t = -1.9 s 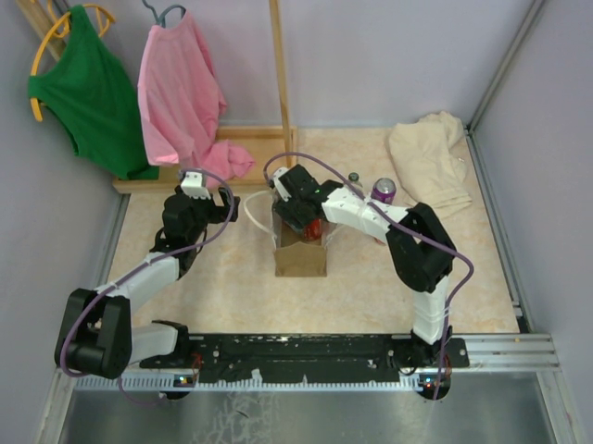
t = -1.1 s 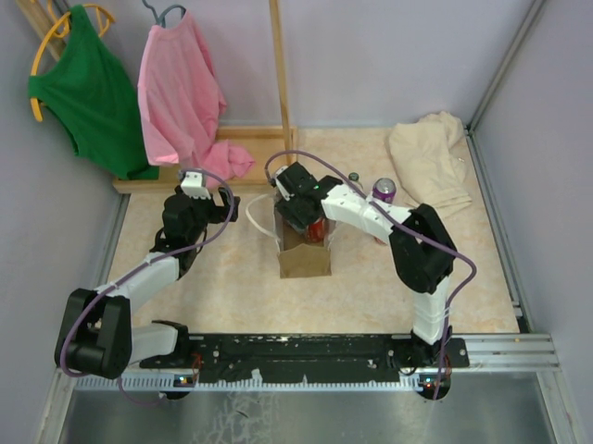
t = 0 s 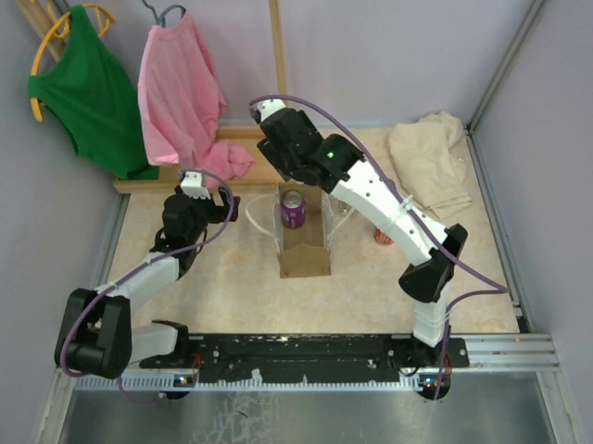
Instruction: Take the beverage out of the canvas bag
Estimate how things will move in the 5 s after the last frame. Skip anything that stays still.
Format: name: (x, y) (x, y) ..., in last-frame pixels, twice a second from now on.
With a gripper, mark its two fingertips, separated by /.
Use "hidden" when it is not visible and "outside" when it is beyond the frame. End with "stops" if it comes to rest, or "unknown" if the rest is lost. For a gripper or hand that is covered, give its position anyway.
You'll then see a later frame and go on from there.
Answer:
red soda can: hidden hidden hidden (360, 223) (357, 228) (355, 233) stops
robot's right gripper: (289, 161)/(311, 144) (366, 143)/(393, 134) (376, 193)/(401, 186) (347, 214)/(370, 206) (341, 221)/(363, 213) (344, 226)/(365, 219) (340, 226)/(367, 218) (344, 201)/(377, 194) (355, 149)/(388, 146) (291, 185)/(315, 171) (282, 201)/(303, 189)

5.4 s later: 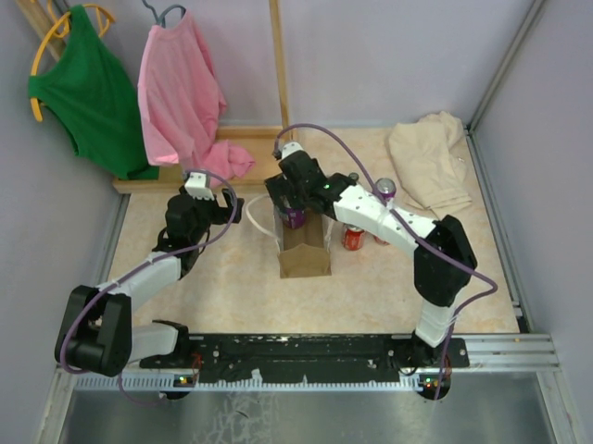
purple soda can: (293, 209) (293, 209) (294, 210) (294, 209) (293, 208) hidden hidden hidden hidden hidden (374, 257)
brown canvas bag: (303, 230) (303, 230) (301, 229) (297, 227) (294, 226) stops
robot's right gripper: (281, 206)/(309, 192) (280, 216)/(308, 202) (281, 217)/(307, 205) (285, 214)/(304, 206) (282, 216)/(300, 205) (268, 198)/(287, 185) (282, 168)/(306, 155) (343, 158)/(373, 151) (380, 245)/(407, 242) (374, 252)/(398, 253) (366, 256)/(389, 257)

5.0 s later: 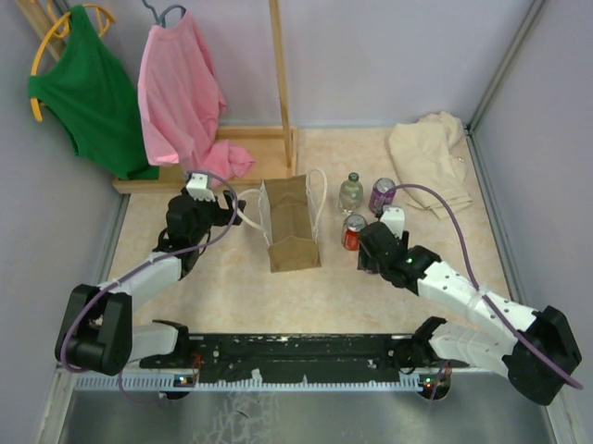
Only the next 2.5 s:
robot's left gripper: (217, 199)/(244, 201) (217, 199)/(244, 201) (213, 196)/(241, 198) (208, 194)/(236, 194) (190, 196)/(219, 190) (182, 199)/(212, 190)
robot's right gripper: (366, 256)/(389, 257) (363, 261)/(393, 263) (361, 240)/(397, 243) (426, 191)/(459, 208) (460, 190)/(489, 212) (463, 183)/(493, 205)

